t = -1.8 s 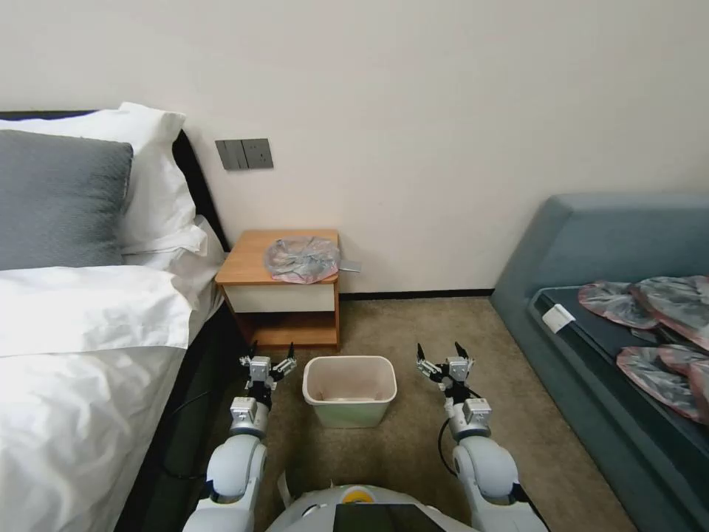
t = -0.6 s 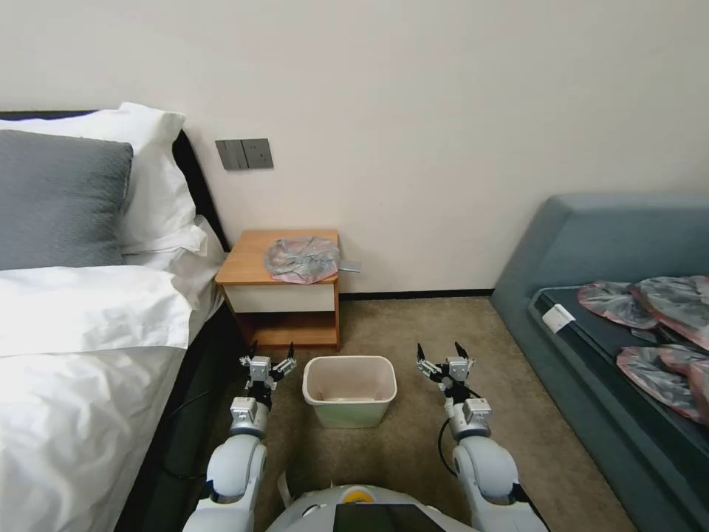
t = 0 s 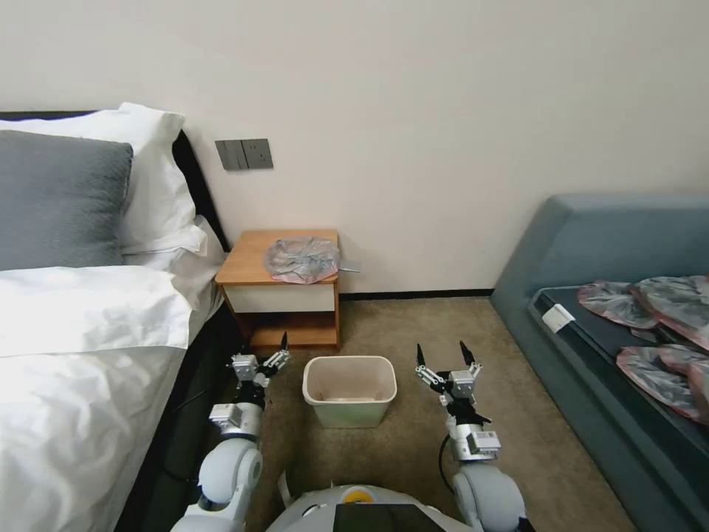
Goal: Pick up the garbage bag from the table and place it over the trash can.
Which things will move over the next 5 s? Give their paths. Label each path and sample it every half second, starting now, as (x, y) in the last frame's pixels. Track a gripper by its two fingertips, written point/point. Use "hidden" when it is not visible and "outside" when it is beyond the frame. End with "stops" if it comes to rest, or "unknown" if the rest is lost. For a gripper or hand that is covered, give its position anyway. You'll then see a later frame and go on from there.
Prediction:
gray plastic garbage bag: (304, 260) (304, 260) (304, 260) (304, 260) (304, 260) (304, 260) (304, 260) (303, 264) (304, 278) (310, 324) (316, 362)
left gripper: (246, 334)/(286, 331) (245, 333)/(285, 331) (248, 335)/(287, 333) (251, 339)/(288, 337) (251, 341)/(288, 339) (249, 342)/(287, 339) (246, 343)/(284, 338) (238, 341)/(277, 336) (228, 338)/(268, 331) (224, 334)/(263, 326) (221, 330)/(259, 322)
right gripper: (418, 343)/(460, 340) (416, 319)/(457, 309) (395, 303)/(423, 282) (366, 289)/(382, 264) (352, 280)/(362, 256) (345, 272)/(349, 258) (342, 266)/(344, 261) (343, 267)/(344, 264) (345, 279)/(346, 277) (353, 322)/(354, 319) (361, 357)/(362, 355)

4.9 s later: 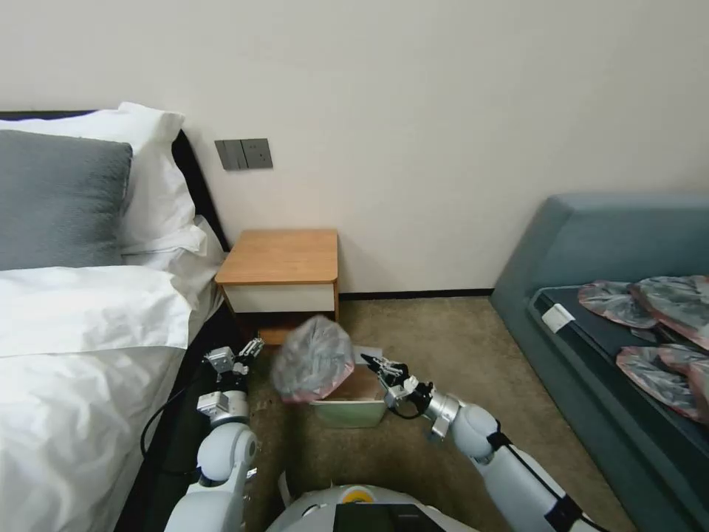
gray plastic garbage bag: (316, 360) (319, 369) (323, 378) (324, 382) (321, 383) (322, 383) (325, 383) (326, 383) (328, 383) stops
left gripper: (220, 330)/(258, 321) (225, 330)/(262, 324) (230, 329)/(268, 325) (237, 327)/(276, 324) (241, 329)/(280, 326) (253, 334)/(291, 334) (270, 341)/(306, 345) (282, 359)/(315, 367) (290, 372)/(319, 381) (292, 373)/(318, 377) (296, 374)/(316, 375)
right gripper: (360, 356)/(361, 354) (364, 362)/(365, 360) (372, 373)/(373, 363) (378, 392)/(380, 356) (383, 394)/(385, 354) (393, 392)/(395, 352) (403, 389)/(406, 349) (396, 392)/(400, 350) (388, 393)/(394, 351) stops

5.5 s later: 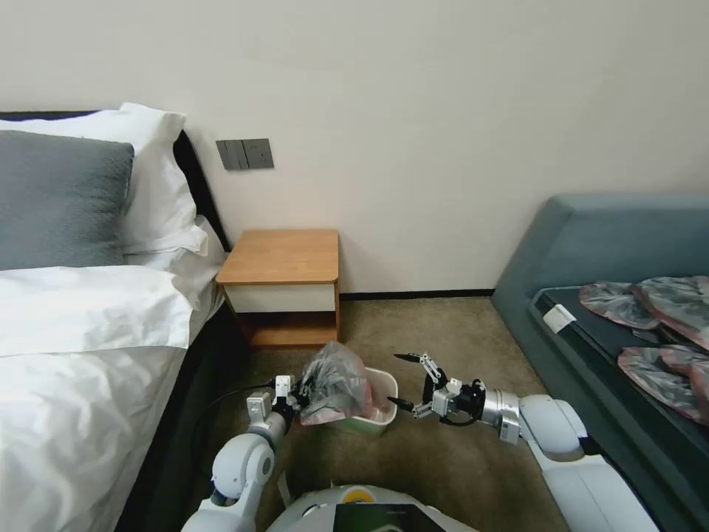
gray plastic garbage bag: (337, 386) (331, 383) (315, 351) (321, 346) (322, 343) (321, 341) (321, 339) (321, 337) (323, 336) (330, 336) (334, 337)
pale green trash can: (351, 397) (347, 393) (335, 354) (339, 352) (341, 349) (341, 348) (340, 346) (339, 344) (337, 341) (336, 337) (335, 334)
left gripper: (306, 379)/(310, 380) (304, 376)/(308, 377) (289, 334)/(295, 335) (297, 326)/(303, 327) (299, 322)/(304, 323) (298, 321)/(303, 322) (297, 320)/(302, 321) (296, 318)/(302, 319) (291, 320)/(297, 321) (286, 321)/(292, 322) (285, 318)/(290, 319)
right gripper: (387, 397)/(393, 355) (384, 398)/(391, 355) (374, 319)/(413, 298) (346, 328)/(378, 307) (334, 330)/(359, 308) (332, 323)/(355, 305) (336, 320)/(350, 309) (340, 318)/(345, 314) (356, 312)/(358, 310) (374, 309)/(376, 307) (383, 313)/(387, 308)

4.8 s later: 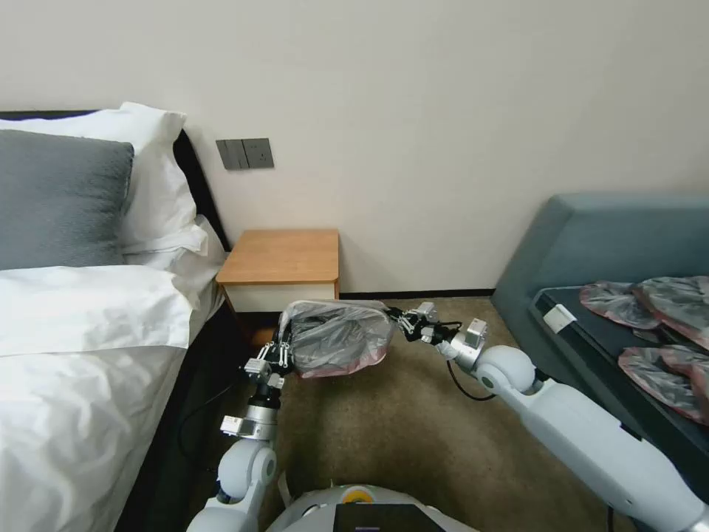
gray plastic garbage bag: (336, 337) (331, 337) (320, 340) (320, 340) (322, 340) (322, 341) (321, 341) (322, 340) (322, 336) stops
pale green trash can: (337, 334) (331, 334) (321, 336) (321, 336) (323, 337) (323, 337) (323, 338) (323, 336) (323, 331) (324, 330) (335, 324)
left gripper: (286, 318)/(291, 319) (284, 318)/(289, 319) (273, 325)/(278, 325) (274, 325)/(279, 325) stops
right gripper: (382, 310)/(384, 308) (384, 318)/(391, 308) (366, 335)/(382, 307) (344, 366)/(354, 326) (342, 369)/(348, 335) (340, 367)/(344, 345) (338, 364)/(340, 354) (339, 363)/(340, 361) (345, 365)/(346, 363) (347, 361)/(351, 358) (359, 321)/(380, 315)

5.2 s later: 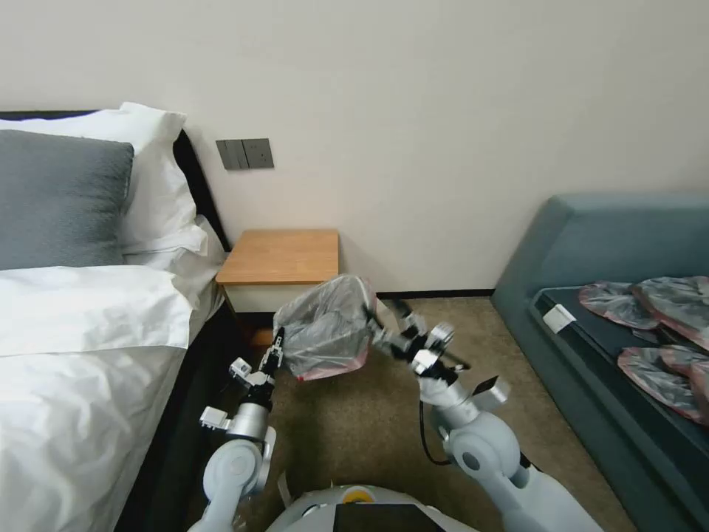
gray plastic garbage bag: (325, 329) (325, 330) (325, 332) (326, 328) (323, 327) (322, 326) (323, 324) (327, 321) (331, 319) (337, 320) (345, 322)
right gripper: (363, 305)/(391, 298) (376, 284)/(395, 293) (365, 294)/(388, 293) (366, 291)/(386, 291) (358, 298)/(376, 295) (357, 295)/(369, 294) (360, 297)/(363, 297) (369, 291)/(372, 291) (378, 289)/(381, 289) (386, 292)/(390, 291) (395, 296)/(399, 293)

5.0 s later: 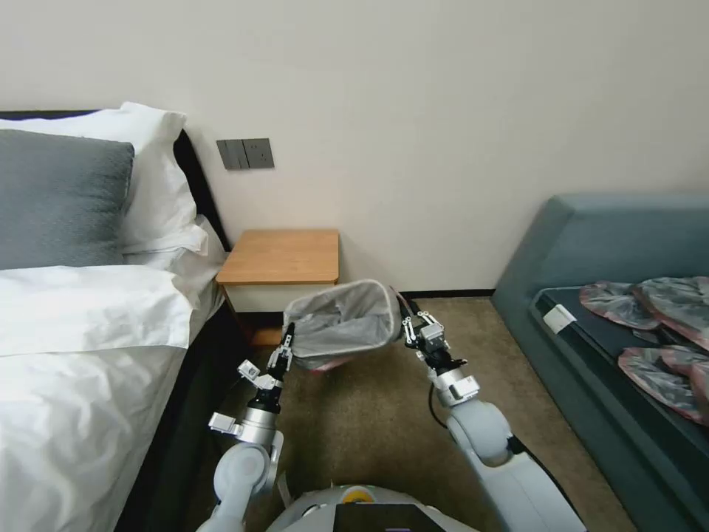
gray plastic garbage bag: (345, 322) (335, 331) (330, 337) (332, 340) (332, 341) (332, 343) (330, 344) (333, 359) (343, 382) (340, 389) (339, 388)
pale green trash can: (342, 319) (335, 328) (332, 336) (333, 340) (333, 341) (333, 343) (331, 344) (335, 360) (344, 386) (342, 393) (340, 392)
left gripper: (290, 321)/(295, 322) (286, 324)/(290, 325) (295, 319)/(300, 320) (297, 320)/(302, 321) (298, 320)/(304, 321) (299, 320)/(305, 321) (295, 323)/(301, 324) (295, 338)/(300, 339) (300, 361)/(305, 362) (298, 368)/(303, 368) (295, 369)/(301, 367)
right gripper: (395, 296)/(399, 293) (394, 306)/(422, 288) (360, 314)/(378, 296) (336, 331)/(342, 326) (325, 336)/(330, 329) (310, 334)/(316, 327) (322, 330)/(327, 324) (345, 321)/(354, 314) (358, 317)/(379, 301) (357, 332)/(390, 307) (354, 337)/(387, 309)

